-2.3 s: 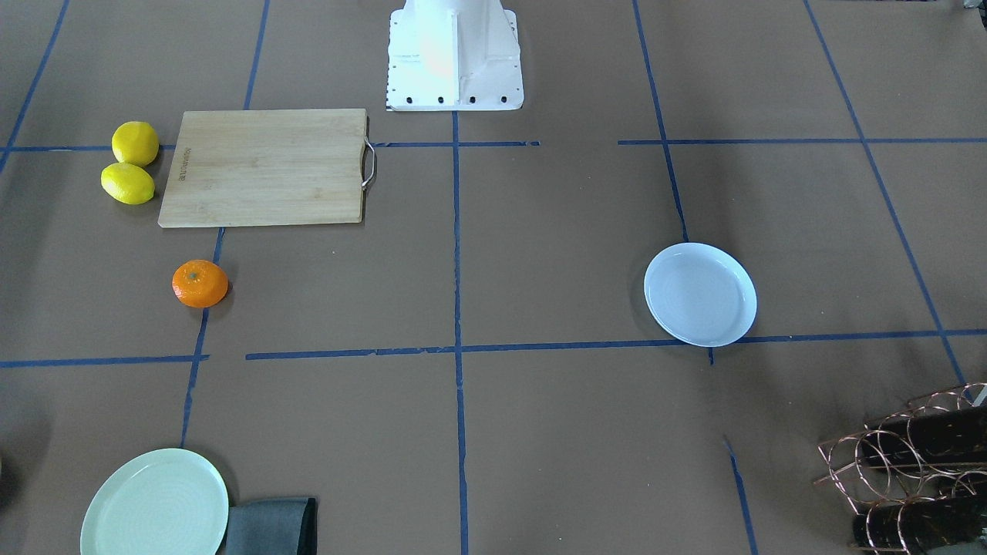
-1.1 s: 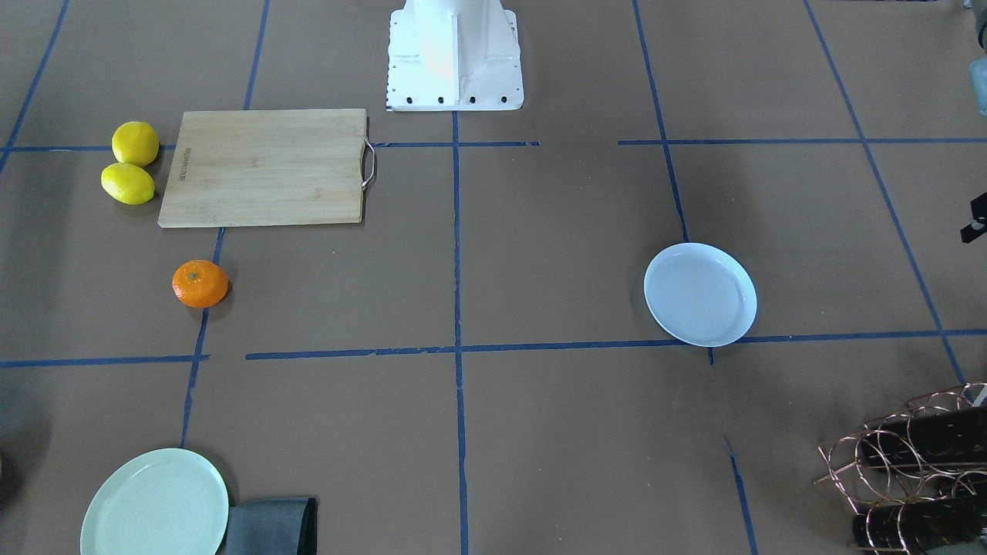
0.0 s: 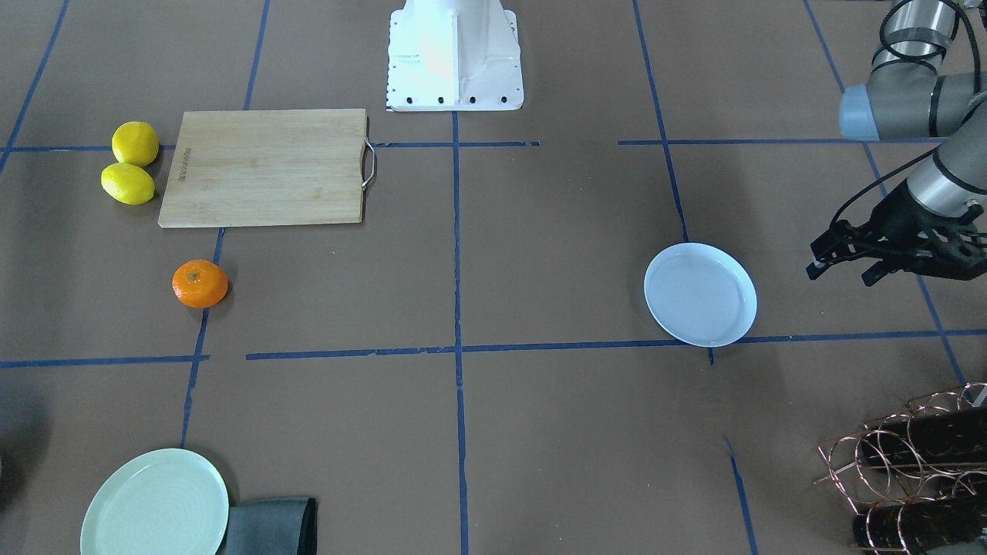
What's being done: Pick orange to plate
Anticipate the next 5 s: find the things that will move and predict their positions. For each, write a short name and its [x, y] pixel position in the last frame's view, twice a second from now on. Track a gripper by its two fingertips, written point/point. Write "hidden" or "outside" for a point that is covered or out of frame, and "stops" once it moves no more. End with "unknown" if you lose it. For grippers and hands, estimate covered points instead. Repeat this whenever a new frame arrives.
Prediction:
pale blue plate: [700, 294] [700, 294] [701, 294] [702, 294] [703, 293] [695, 290] [649, 289] [599, 289] [549, 288] [516, 287] [486, 286]
robot's left gripper: [862, 283]/[810, 275] [803, 290]/[752, 290] [783, 295]/[735, 296] [773, 294]/[725, 294] [751, 298]/[733, 298] [741, 294]/[739, 294] [746, 286]/[744, 285] [690, 294]/[689, 294] [565, 273]/[564, 273] [500, 266]/[498, 266] [517, 270]/[510, 271]
robot's right gripper: outside outside outside outside outside outside outside outside [48, 244]/outside [110, 250]/[48, 254] [122, 250]/[61, 255]

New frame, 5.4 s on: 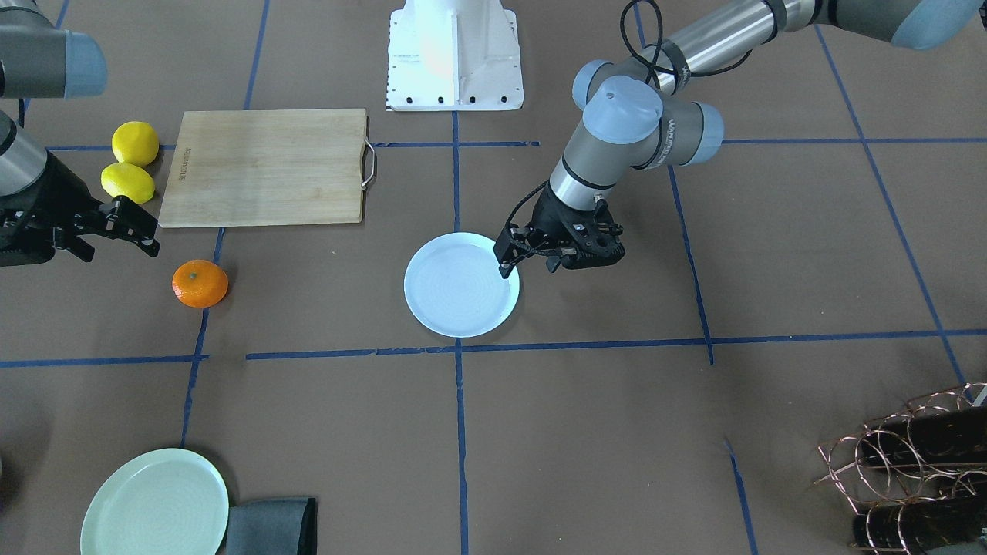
orange: [200, 284] [200, 284] [200, 284] [200, 284] [215, 282] [254, 279] [292, 275] [344, 272] [404, 269] [441, 275] [461, 287]
robot's left gripper: [542, 271]/[505, 274] [587, 271]/[538, 272] [603, 274]/[554, 274] [609, 274]/[560, 275] [612, 275]/[563, 276] [620, 279]/[571, 279] [687, 276]/[633, 270] [785, 269]/[723, 260] [843, 264]/[779, 254] [937, 270]/[867, 266] [969, 268]/[898, 263]
robot's right gripper: [154, 252]/[92, 256] [212, 261]/[154, 267] [222, 273]/[164, 278] [226, 277]/[169, 281] [228, 277]/[174, 282] [241, 282]/[196, 287] [302, 273]/[255, 279] [385, 264]/[339, 269] [441, 261]/[397, 267] [476, 273]/[434, 278] [487, 275]/[435, 281]

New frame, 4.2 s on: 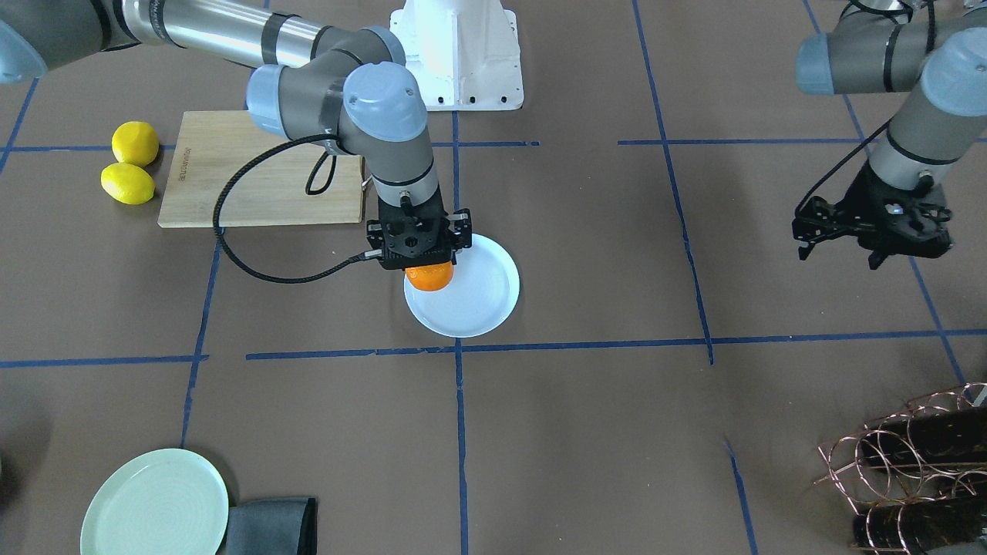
orange: [429, 268] [450, 281] [461, 286] stops
robot's left gripper: [889, 268]/[822, 260] [958, 269]/[887, 265] [977, 268]/[906, 264] outside/[972, 244] outside outside stops
robot's right gripper: [461, 265]/[417, 270] [479, 277]/[437, 282] [488, 270]/[434, 277] [408, 246]/[346, 254] [267, 242]/[196, 253] [84, 265]/[5, 281] outside outside outside outside outside

